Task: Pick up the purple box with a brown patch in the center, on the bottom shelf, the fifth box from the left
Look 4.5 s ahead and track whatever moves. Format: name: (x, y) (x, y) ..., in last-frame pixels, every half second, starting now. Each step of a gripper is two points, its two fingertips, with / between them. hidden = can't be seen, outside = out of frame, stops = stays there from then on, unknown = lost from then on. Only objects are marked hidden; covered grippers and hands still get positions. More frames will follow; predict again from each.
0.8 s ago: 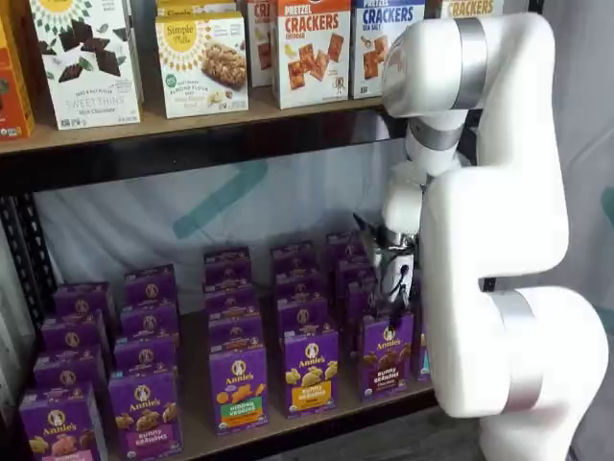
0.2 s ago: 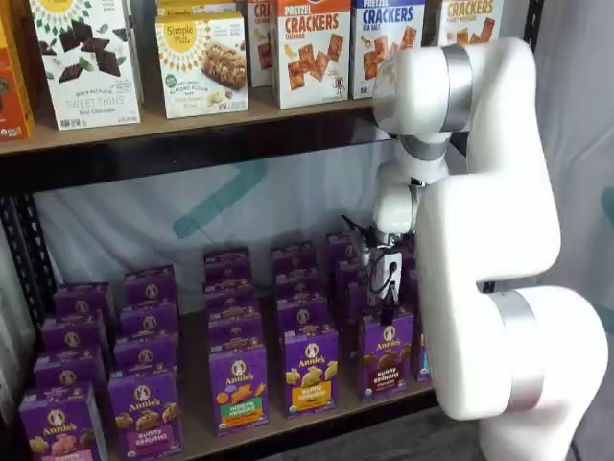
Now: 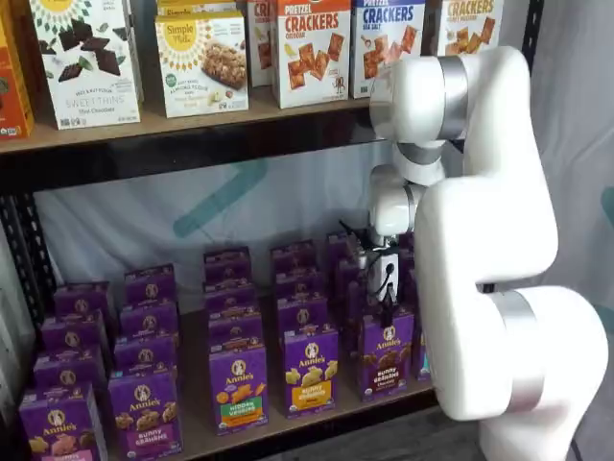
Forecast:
gripper: (387, 327)/(379, 310) (387, 335)/(380, 318) (388, 343)/(380, 326) (388, 346)/(380, 329) (386, 346)/(381, 333) (385, 346)/(381, 334) (384, 346)/(380, 335) (384, 347)/(380, 336) (384, 352)/(380, 341) (386, 354)/(382, 343)

